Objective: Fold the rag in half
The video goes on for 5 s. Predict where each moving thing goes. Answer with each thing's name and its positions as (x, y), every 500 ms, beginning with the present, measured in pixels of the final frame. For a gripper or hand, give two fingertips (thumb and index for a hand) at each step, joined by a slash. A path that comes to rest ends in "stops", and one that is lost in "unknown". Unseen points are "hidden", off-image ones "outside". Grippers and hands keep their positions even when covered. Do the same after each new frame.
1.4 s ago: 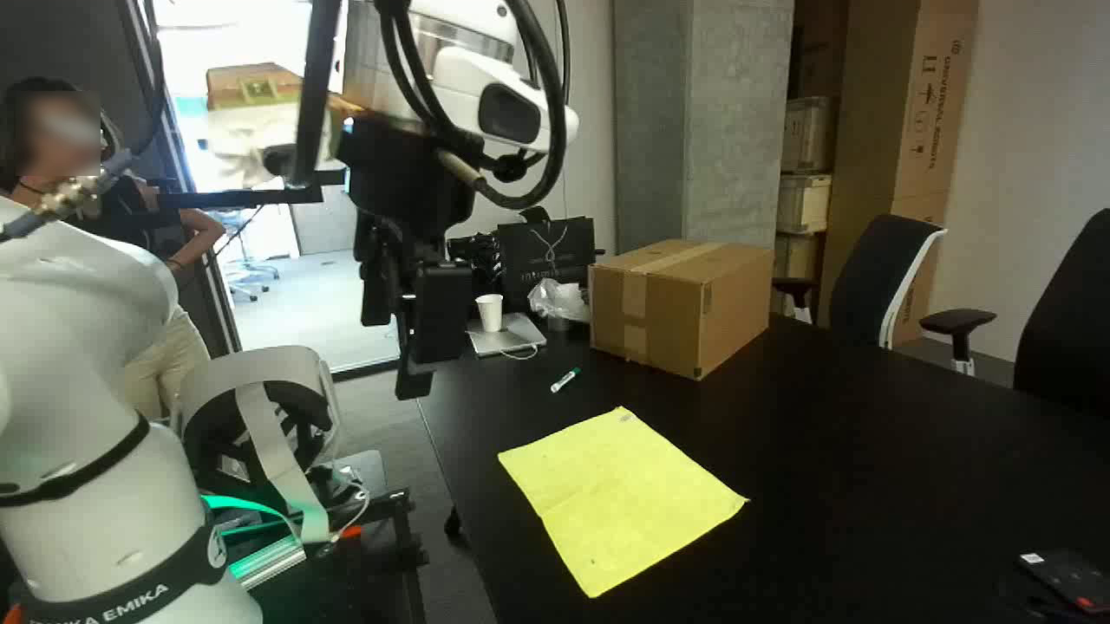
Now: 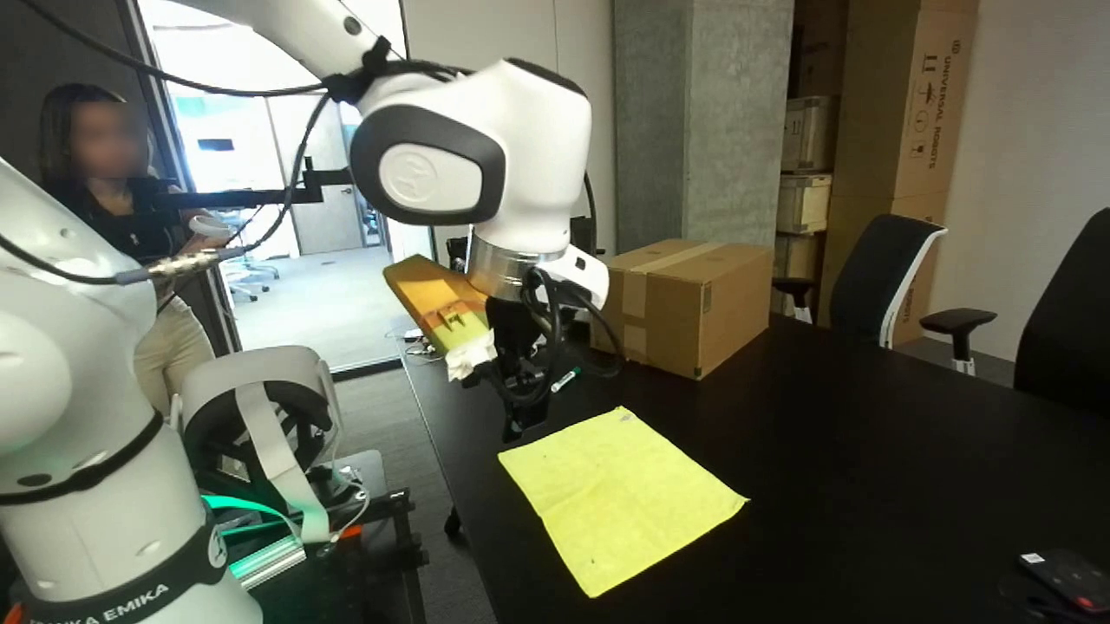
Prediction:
human hand holding a controller: (217, 236)/(225, 243) (227, 255)/(236, 261) (238, 275)/(247, 279) (248, 293)/(257, 297) (246, 301)/(256, 303) (244, 305)/(254, 306) (244, 302)/(254, 305) (245, 293)/(255, 297) (246, 296)/(256, 299) (248, 289)/(258, 294) (264, 292)/(275, 296)
gripper: (512, 439)/(473, 390) (540, 472)/(506, 428) (563, 506)/(530, 468) (583, 548)/(551, 508) (609, 562)/(579, 518) (604, 578)/(577, 532) (605, 584)/(579, 538) (595, 562)/(582, 540) (590, 549)/(589, 547) (593, 549)/(592, 547) (609, 516)/(608, 514)

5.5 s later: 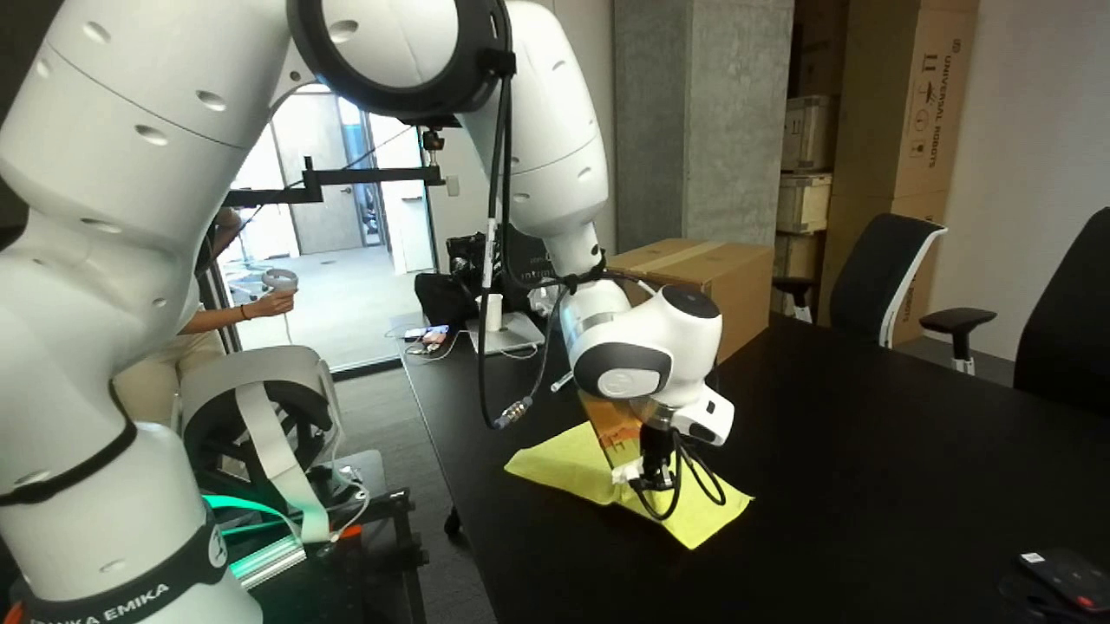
yellow rag: (631, 475) (641, 470) (649, 468) stops
human hand holding a controller: (284, 289)/(295, 295) (308, 290)/(318, 293) (321, 295)/(331, 300) (298, 278)/(308, 283) (275, 261)/(285, 265) (262, 251)/(272, 256) (266, 252)/(277, 256) (276, 257)/(286, 260) (281, 262)/(292, 265) (284, 267)/(296, 270) (287, 272)/(299, 275)
gripper: (640, 490)/(639, 488) (665, 460)/(664, 458) (688, 460)/(687, 459) (716, 450)/(702, 433) (674, 444)/(648, 410) (585, 472)/(557, 437) (555, 475)/(522, 448) (566, 460)/(529, 442) (575, 455)/(538, 440) (573, 457)/(536, 442) (570, 465)/(534, 450)

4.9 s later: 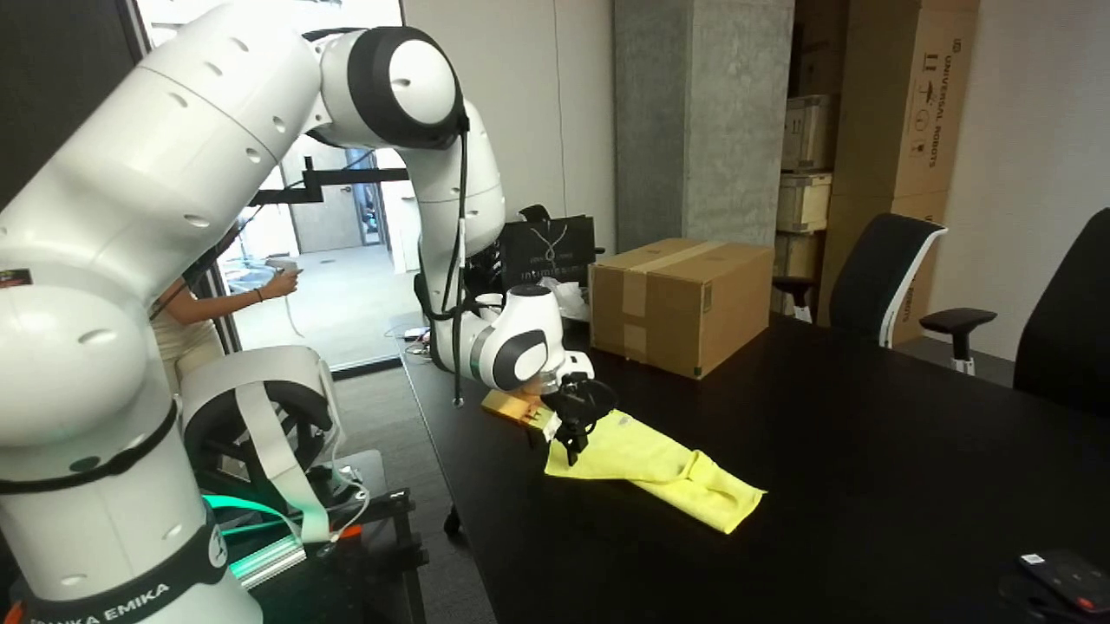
human hand holding a controller: (286, 270)/(298, 274) (288, 275)/(300, 279) (290, 279)/(302, 283) (290, 280)/(302, 284) (288, 278)/(300, 281) (286, 267)/(298, 270) (289, 254)/(300, 258) (306, 249)/(317, 252) (331, 253)/(342, 257) (343, 263)/(353, 266) (347, 262)/(357, 265)
gripper: (572, 462)/(535, 446) (569, 473)/(533, 457) (576, 473)/(540, 457) (580, 478)/(544, 462) (575, 480)/(552, 469) (568, 478)/(566, 477) (575, 467)/(572, 466) (581, 447)/(580, 446) (594, 416)/(594, 416) (606, 403)/(606, 403) (618, 405)/(618, 405)

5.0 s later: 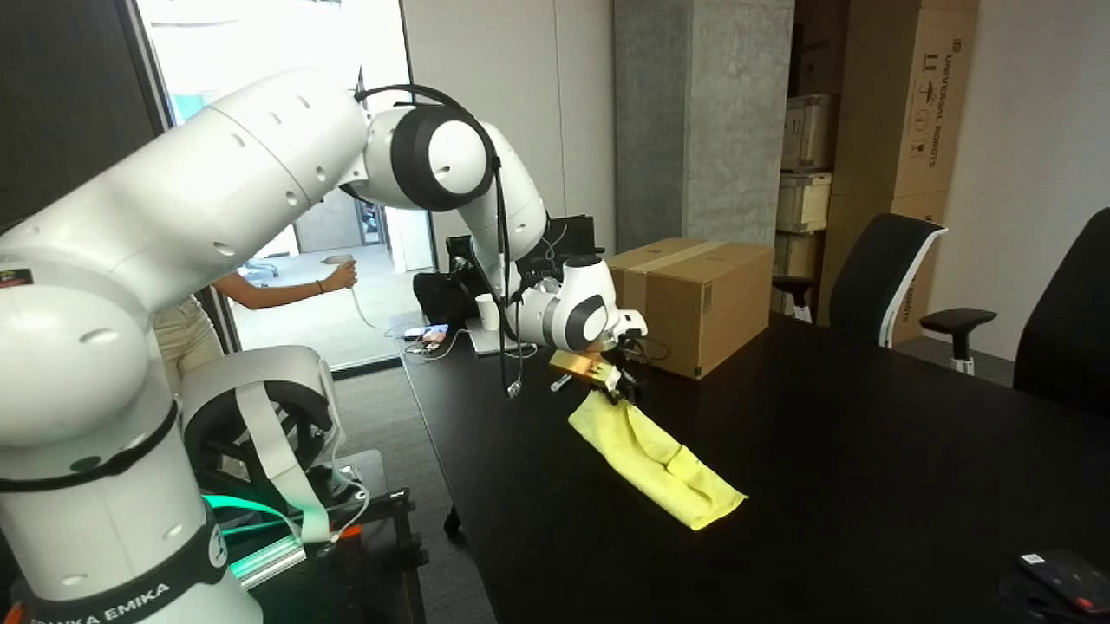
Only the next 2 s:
gripper: (618, 405)/(618, 405) (637, 395)/(630, 392) (653, 400)/(628, 389) (635, 423)/(604, 404) (576, 405)/(550, 381)

